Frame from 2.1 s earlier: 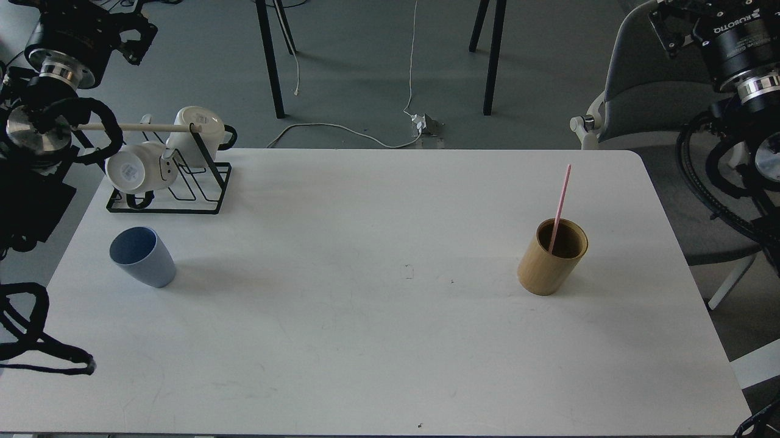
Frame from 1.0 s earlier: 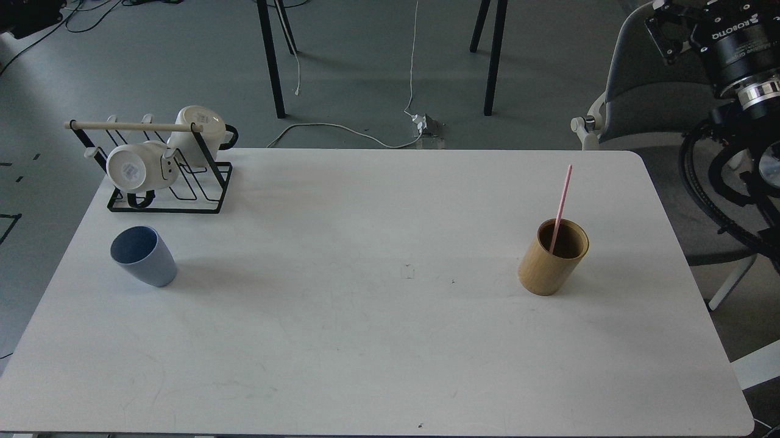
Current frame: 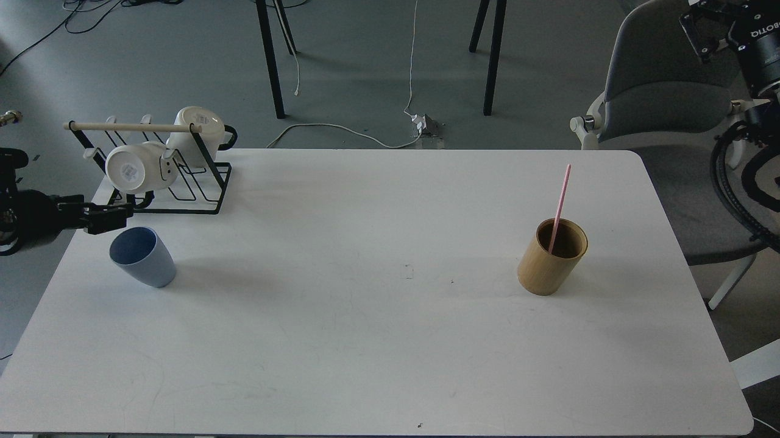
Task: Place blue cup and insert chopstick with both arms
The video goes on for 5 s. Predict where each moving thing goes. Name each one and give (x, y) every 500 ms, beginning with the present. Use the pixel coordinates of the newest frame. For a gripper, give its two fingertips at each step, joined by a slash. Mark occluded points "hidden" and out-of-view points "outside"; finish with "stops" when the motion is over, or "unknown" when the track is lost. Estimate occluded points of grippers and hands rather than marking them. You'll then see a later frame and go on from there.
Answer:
blue cup: (143, 257) (143, 257) (144, 257) (159, 249) (237, 207) (408, 210) (435, 267) (423, 275) stops
left gripper: (133, 208)/(127, 221) (141, 231)/(136, 246) (142, 250)/(136, 263) (145, 239)/(140, 252) (222, 195)/(215, 209) (398, 192)/(386, 212) (430, 254)/(420, 271) (418, 259)/(408, 277) (408, 243)/(399, 257) (322, 125)/(347, 133) (236, 6)/(295, 9)
right gripper: (692, 0)/(763, 0) (707, 0)/(775, 0) (710, 0)/(778, 0) (713, 0)/(779, 0) outside outside outside outside outside outside (619, 63)/(634, 85)

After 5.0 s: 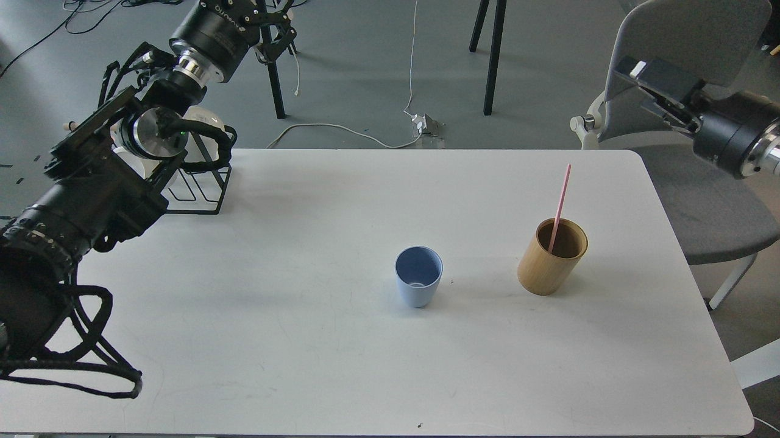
pink chopstick: (556, 225) (555, 225) (554, 225) (554, 225) (559, 217) (556, 166) (490, 112) (431, 195) (429, 210) (421, 233) (422, 241)
left gripper: (232, 0)/(292, 2) (170, 0)/(250, 0) (137, 0)/(225, 0) (109, 0)/(204, 0) (105, 0)/(198, 0) (92, 0)/(185, 0) stops
right gripper: (619, 63)/(634, 85) (586, 127)/(593, 135) (565, 171)/(572, 181) (548, 205)/(556, 216) (555, 190)/(564, 200) (552, 137)/(562, 146) (488, 79)/(497, 86) (426, 165)/(435, 170) (423, 180)/(432, 185) (417, 195)/(426, 200) (481, 108)/(507, 99)

